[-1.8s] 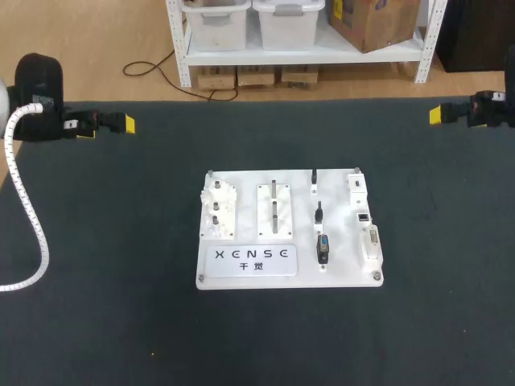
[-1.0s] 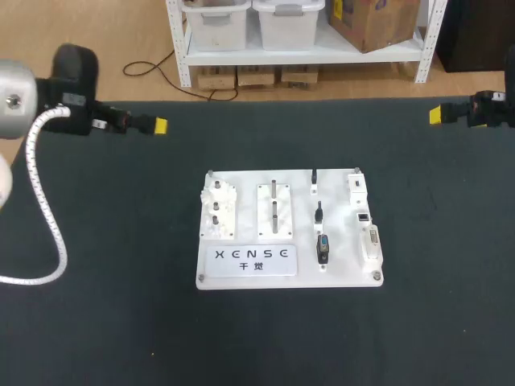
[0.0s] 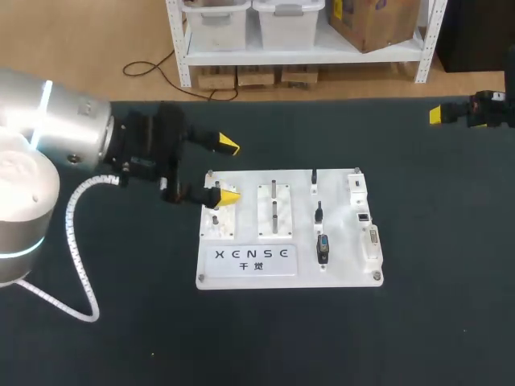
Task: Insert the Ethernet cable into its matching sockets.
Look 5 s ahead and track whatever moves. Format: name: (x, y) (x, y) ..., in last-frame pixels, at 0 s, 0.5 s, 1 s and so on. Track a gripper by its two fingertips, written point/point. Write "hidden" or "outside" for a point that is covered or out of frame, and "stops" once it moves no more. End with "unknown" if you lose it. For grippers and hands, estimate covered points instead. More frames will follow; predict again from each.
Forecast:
black Ethernet cable plug: (319, 213) (319, 213) (319, 213) (319, 213) (319, 213) (319, 213) (319, 213) (319, 213) (319, 213) (321, 213) (330, 201)
robot's left gripper: (236, 152)/(237, 196) (248, 175)/(252, 218) (251, 175)/(255, 218) stops
robot's right gripper: (433, 119)/(468, 122) (433, 119)/(468, 122) (433, 119)/(468, 122) (420, 125)/(456, 128) (348, 151)/(390, 152) (309, 179)/(357, 178) (300, 205)/(350, 200) (301, 211)/(348, 206) (313, 214)/(334, 211) (319, 214)/(325, 213) (316, 205)/(322, 204)

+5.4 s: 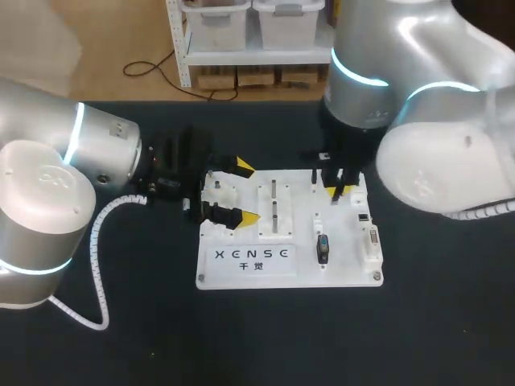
black Ethernet cable plug: (338, 192) (350, 198) (363, 204) (368, 205) stops
robot's right gripper: (335, 193)/(341, 192) (358, 203)/(364, 202) (362, 205)/(368, 204) (365, 205)/(372, 204) stops

